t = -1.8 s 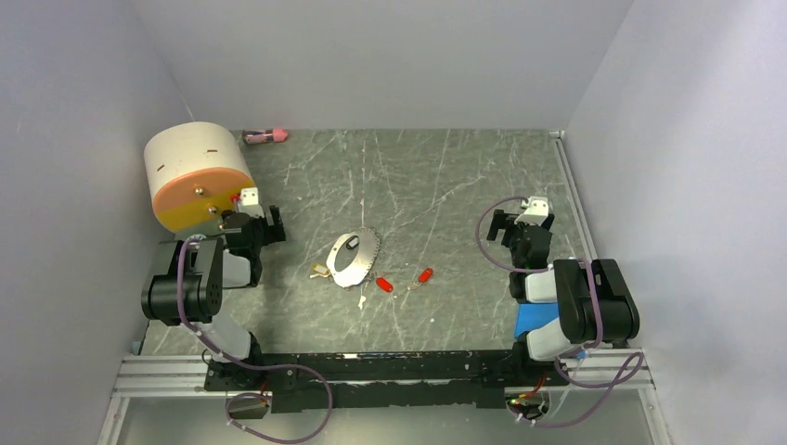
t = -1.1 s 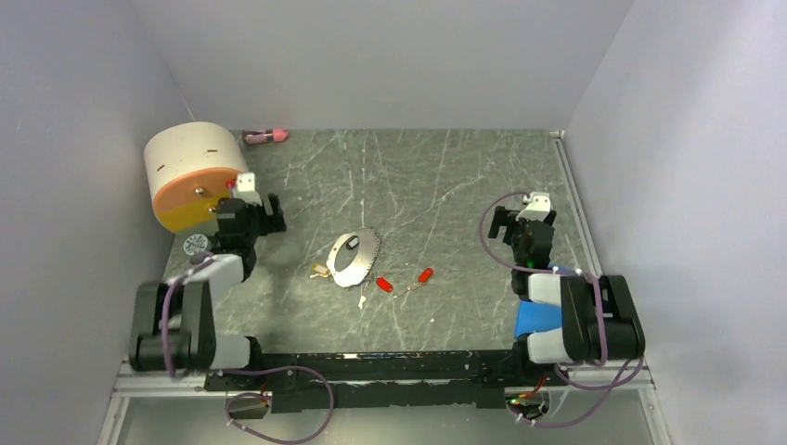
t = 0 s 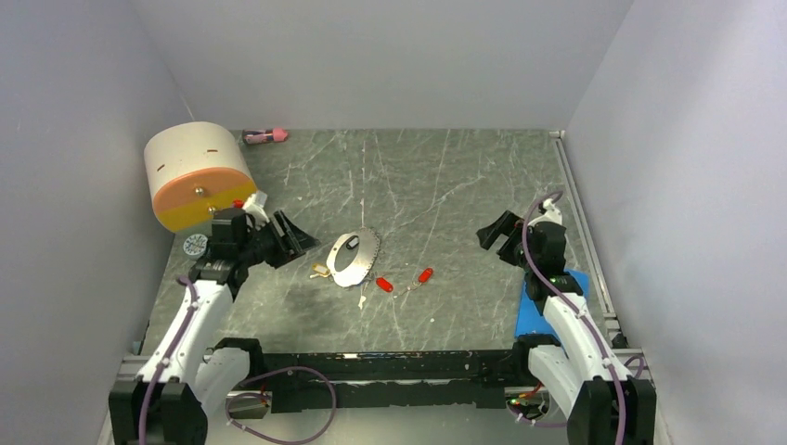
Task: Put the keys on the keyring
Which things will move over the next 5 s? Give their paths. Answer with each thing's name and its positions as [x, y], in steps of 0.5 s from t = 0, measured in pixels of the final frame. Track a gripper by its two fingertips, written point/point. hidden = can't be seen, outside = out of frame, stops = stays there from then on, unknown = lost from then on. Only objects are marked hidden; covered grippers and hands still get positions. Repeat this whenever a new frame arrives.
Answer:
large metal keyring plate with tags: [353, 257] [353, 257] [349, 259] [336, 264] [320, 276] stops
key with red tag: [382, 284] [382, 284] [382, 284] [382, 284] [382, 284] [382, 283] [384, 273] [386, 264] [401, 263] [400, 261] [411, 247]
robot's left gripper: [304, 251]/[318, 242] [342, 254]/[362, 251] [337, 264]/[363, 264] [323, 271]/[350, 267] [301, 287]/[330, 281] [296, 274]/[322, 267] [300, 280]/[327, 274] [310, 271]/[337, 267] [308, 271]/[334, 267] [308, 274]/[335, 271] [317, 268]/[343, 266]
robot's right gripper: [480, 231]/[507, 245] [460, 248]/[482, 259] [449, 259]/[470, 269] [429, 252]/[454, 254] [380, 272]/[402, 262] [357, 286]/[374, 277] [375, 272]/[394, 266] [391, 267]/[409, 262] [362, 274]/[368, 272] [384, 260]/[390, 259] [425, 257]/[434, 257]

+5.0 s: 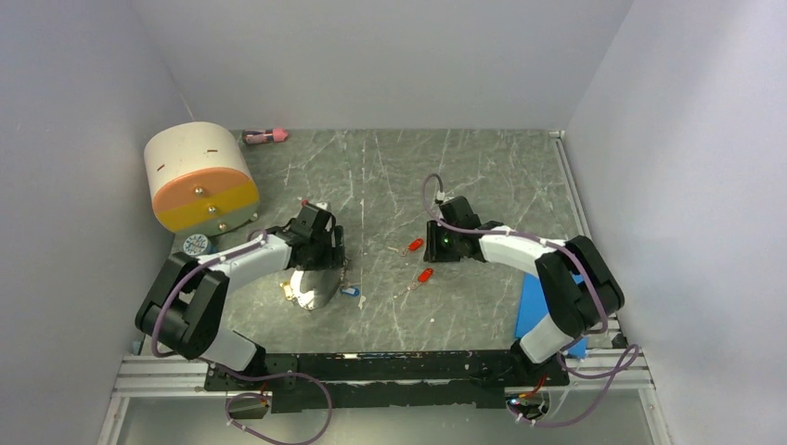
large metal keyring plate with tags: [317, 280] [340, 291] [347, 293] stops
robot's left gripper: [318, 267]/[344, 265] [352, 274]/[373, 276] [357, 270]/[380, 269] [323, 277]/[343, 268] [301, 295]/[319, 284] [289, 277]/[311, 267] [279, 259]/[304, 251] [266, 249]/[286, 237] stops
robot's right gripper: [425, 258]/[435, 258] [416, 258]/[434, 256] [407, 266]/[430, 262] [385, 282]/[405, 274] [370, 281]/[389, 271] [358, 293]/[377, 277] [353, 295]/[371, 279] [362, 288]/[382, 277] [379, 277]/[388, 277] [383, 283]/[391, 285] [381, 282]/[387, 284]

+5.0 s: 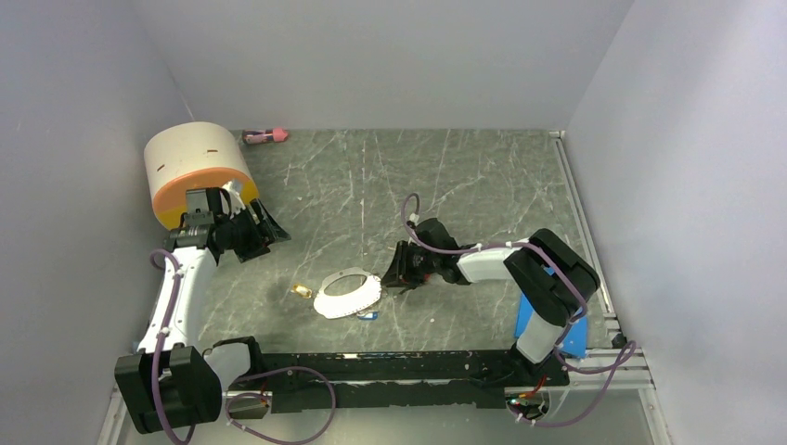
large metal keyring plate with tags: [348, 294] [349, 294] [355, 291] [357, 294] [359, 296] [364, 297] [371, 298] [374, 301] [377, 305] stops
robot's left gripper: [269, 249]/[288, 237] [269, 248]/[288, 236] [272, 248]/[290, 237] [278, 244]/[296, 234] [300, 244]/[317, 240] [345, 260]/[356, 269] [370, 275]/[374, 291] [370, 263]/[373, 281] [377, 272]/[378, 286] [381, 278]/[381, 284] [380, 283]/[380, 283]
robot's right gripper: [381, 282]/[386, 283] [381, 275]/[381, 275] [382, 267]/[382, 267] [380, 269]/[380, 268] [379, 265]/[380, 264] [381, 266]/[381, 265] [386, 271]/[386, 271] [386, 275]/[386, 274] [384, 278]/[384, 278] stops

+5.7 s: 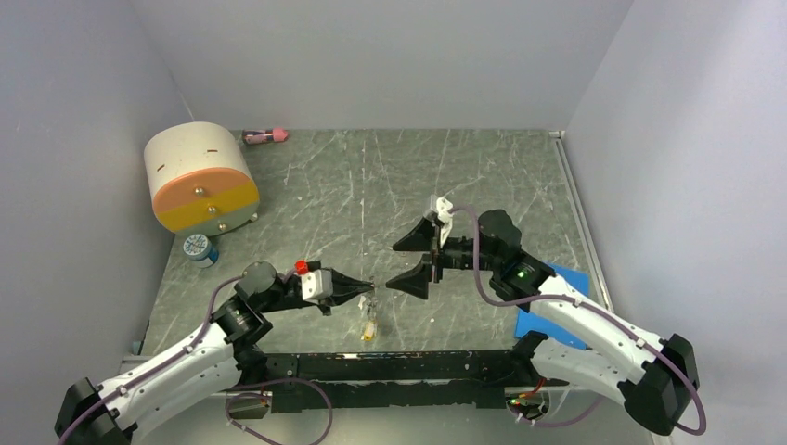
robot's left gripper: [373, 286]/[373, 286] [371, 292]/[371, 292] [372, 293]/[372, 293] [373, 293]/[373, 293] [371, 285]/[372, 293] [362, 274]/[364, 286] [369, 276]/[370, 289] [371, 270]/[373, 283] [377, 273]/[378, 284] [377, 277]/[377, 278] [373, 272]/[373, 281]
robot's right gripper: [386, 282]/[392, 247] [396, 295]/[397, 251] [383, 310]/[378, 284] [374, 293]/[374, 290] [373, 292]/[373, 292] [381, 283]/[381, 283] stops

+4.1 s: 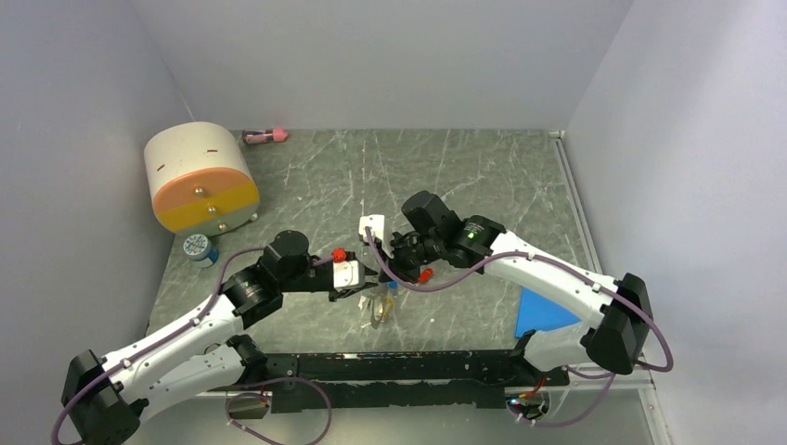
robot's left gripper: [377, 275]/[378, 283] [376, 278]/[376, 278] [371, 270]/[372, 281] [371, 271]/[372, 281] [375, 275]/[375, 277] [374, 275]/[374, 275] [373, 280]/[373, 280] [371, 279]/[371, 279] [364, 276]/[364, 276] [361, 280]/[361, 280] [361, 281]/[361, 281]
robot's right gripper: [380, 279]/[380, 278] [379, 279]/[380, 279] [379, 277]/[379, 277] [380, 277]/[380, 276] [380, 277]/[380, 277] [380, 280]/[384, 255] [395, 277]/[405, 239] [392, 280]/[400, 242] [407, 253]/[431, 229] [424, 253]/[453, 245] [413, 255]/[431, 251]

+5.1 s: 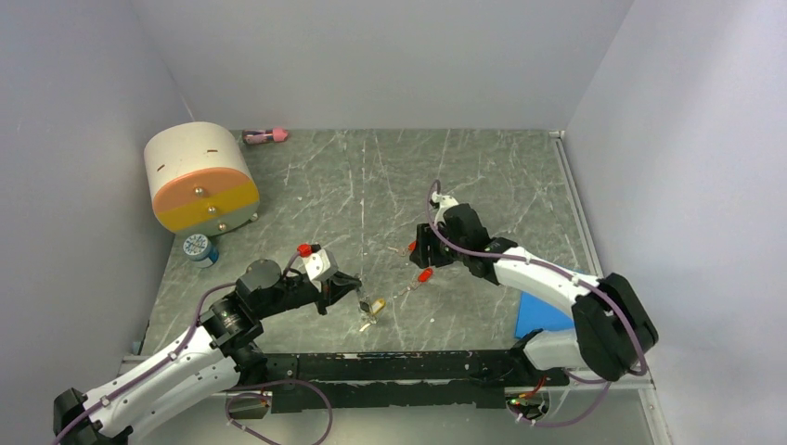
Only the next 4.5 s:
key with red tag: [422, 278] [421, 279] [422, 281] [425, 285] [424, 286] [423, 288] [423, 288] [423, 288] [415, 266] [425, 249]
robot's right gripper: [411, 257]/[427, 253] [405, 273]/[415, 270] [410, 280]/[418, 277] [414, 280]/[418, 279] [416, 280]/[421, 279] [417, 283]/[422, 281] [417, 284]/[419, 284] [418, 284]/[418, 284] [418, 262]/[418, 262] [431, 236]/[432, 236]

